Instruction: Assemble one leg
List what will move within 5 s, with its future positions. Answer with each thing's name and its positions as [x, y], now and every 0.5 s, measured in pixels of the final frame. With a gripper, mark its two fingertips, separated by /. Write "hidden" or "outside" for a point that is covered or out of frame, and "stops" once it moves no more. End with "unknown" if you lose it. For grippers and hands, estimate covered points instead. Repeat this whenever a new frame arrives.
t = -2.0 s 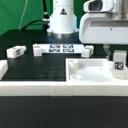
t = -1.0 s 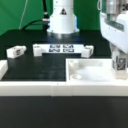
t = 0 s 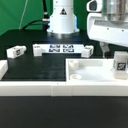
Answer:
gripper: [109, 58]/outside [108, 61]/outside [108, 62]/outside [114, 62]/[126, 62] [114, 62]/[126, 63] [115, 61]/[125, 64] [118, 61]/[123, 65] [120, 61]/[123, 65] [112, 60]/[127, 67] [109, 60]/outside [107, 62]/outside

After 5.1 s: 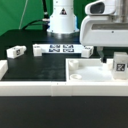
white tagged table leg: [120, 66] [120, 66] [119, 66] [117, 66] [118, 66] [120, 66] stops
gripper: [107, 63]/outside [106, 64]/outside [113, 64]/[124, 63] [112, 63]/[123, 65] [114, 62]/[121, 66] [117, 62]/[120, 66] [118, 60]/[121, 68] [114, 60]/[126, 68] [109, 61]/outside [109, 62]/outside [106, 64]/outside

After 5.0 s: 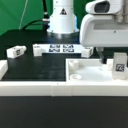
white tagged table leg: [120, 66] [119, 66] [119, 66] [119, 66] [120, 66] [120, 66] [120, 66] [120, 66] [120, 66] [119, 66] [116, 66]
white square tabletop: [95, 73] [94, 73] [94, 73] [95, 73] [95, 73] [95, 73] [95, 73] [95, 73] [95, 73] [94, 72] [92, 72]
gripper: [106, 64]/outside [113, 63]/[125, 63] [114, 63]/[125, 64] [114, 62]/[122, 65] [116, 61]/[119, 65] [116, 60]/[120, 67] [114, 59]/[125, 67] [109, 60]/outside [107, 62]/outside [110, 63]/[125, 63] [112, 62]/[124, 63]

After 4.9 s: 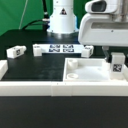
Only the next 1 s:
white tagged table leg: [117, 66] [110, 65] [108, 65]
white square tabletop: [93, 72] [89, 70] [87, 70]
gripper: [112, 62]/[123, 63] [105, 61]/[116, 63] [96, 58]/[115, 65]

